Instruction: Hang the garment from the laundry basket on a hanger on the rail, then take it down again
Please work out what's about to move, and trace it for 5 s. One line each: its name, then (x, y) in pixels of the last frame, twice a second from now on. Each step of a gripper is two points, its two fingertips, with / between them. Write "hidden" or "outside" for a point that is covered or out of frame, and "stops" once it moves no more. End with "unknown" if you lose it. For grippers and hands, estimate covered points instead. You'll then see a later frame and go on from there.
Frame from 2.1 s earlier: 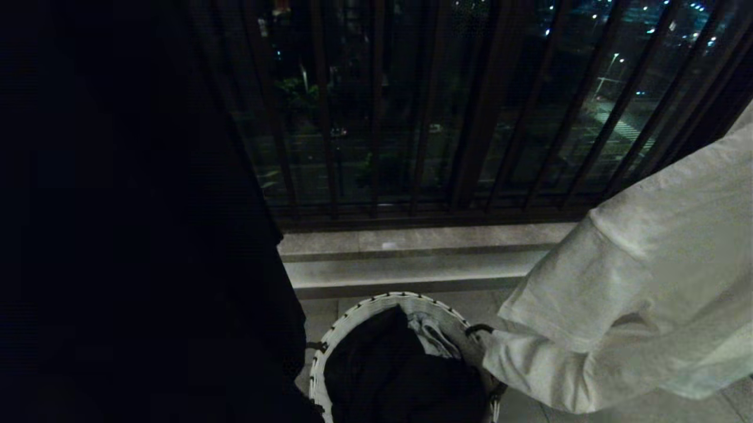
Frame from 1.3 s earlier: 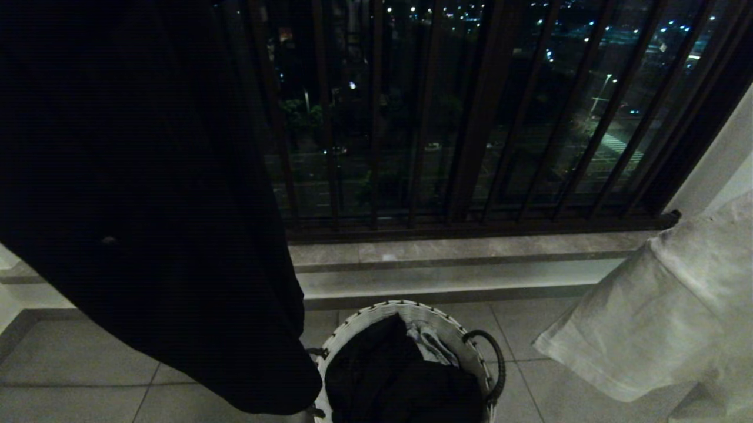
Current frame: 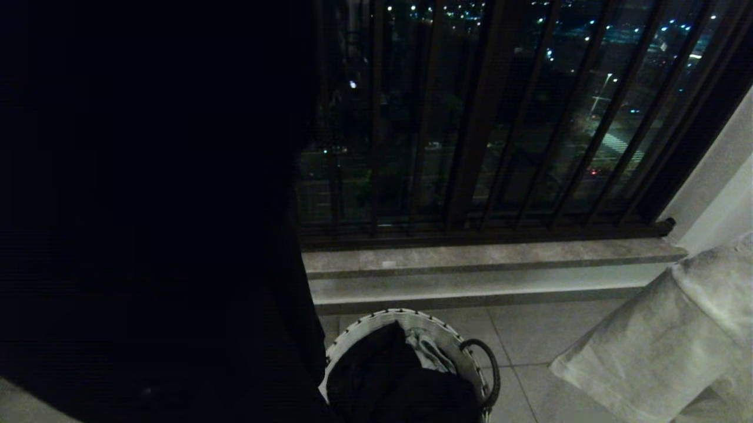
white T-shirt: (673, 347) (673, 348) (675, 350) (675, 352) (673, 352) (675, 356) (677, 359) (679, 360) (679, 363) (673, 372) (671, 367)

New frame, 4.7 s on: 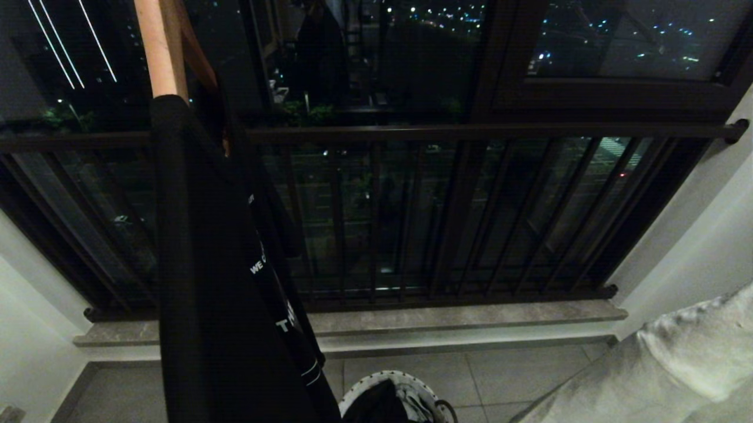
white T-shirt: (671, 376) (671, 359) (673, 317) (654, 288) (632, 262) (609, 261) (580, 264) (512, 262) (438, 258) (414, 259) (412, 249)
wooden hanger: hidden hidden hidden hidden hidden hidden (671, 94) (584, 110) (485, 129) (456, 113) (464, 92)
right gripper: outside outside outside outside outside outside outside outside (398, 26)/(414, 0) (379, 17)/(391, 0) (397, 2)/(409, 0)

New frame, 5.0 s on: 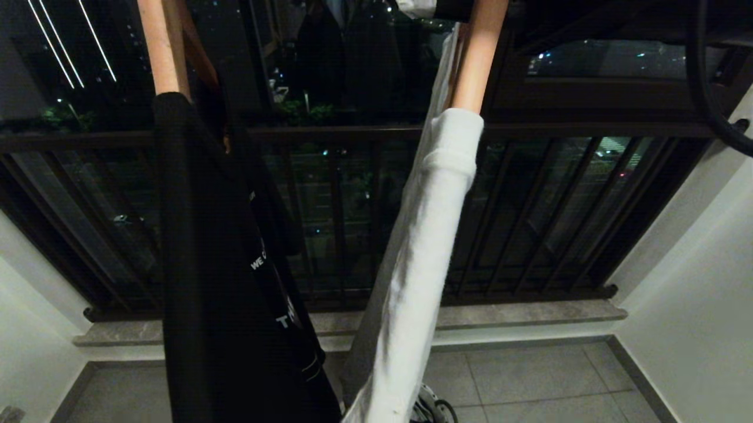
white T-shirt: (412, 249) (405, 269) (403, 281) (391, 273) (389, 274) (384, 281) (388, 286) (404, 280) (423, 277) (441, 278) (437, 272)
wooden hanger: (464, 92) (447, 105) (441, 112) (435, 92) (429, 95) (423, 108) (425, 119) (440, 115) (456, 112) (473, 110) (472, 110)
right gripper: (397, 2)/(409, 0) (388, 26)/(399, 1) (389, 37)/(398, 2) (387, 11)/(395, 0) (381, 14)/(389, 0) (376, 31)/(383, 6) (375, 50)/(383, 13) (381, 58)/(391, 14) (392, 70)/(404, 19) (422, 93)/(454, 30) (480, 102)/(565, 28)

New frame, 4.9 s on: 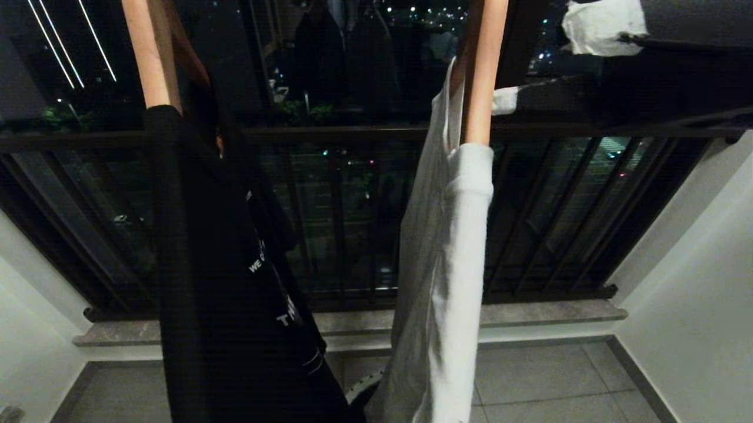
white T-shirt: (438, 273) (430, 271) (423, 269) (419, 268) (429, 270) (440, 272) (436, 271) (424, 270) (427, 268) (433, 268) (439, 270)
wooden hanger: (473, 110) (465, 107) (457, 104) (452, 102) (462, 105) (471, 108) (465, 104) (457, 108) (457, 101) (464, 102) (472, 105)

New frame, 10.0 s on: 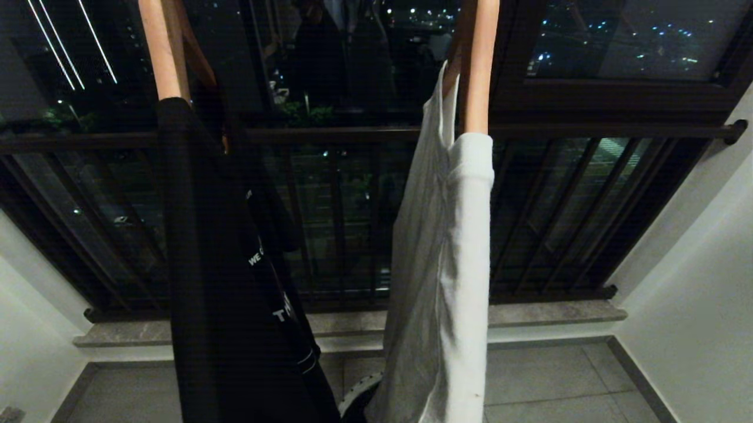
right gripper: outside outside outside outside outside (724, 60)/(744, 52) (647, 51)/(664, 41) (574, 63)/(621, 45) (502, 71)/(602, 29) (455, 74)/(523, 25) (414, 78)/(445, 25)

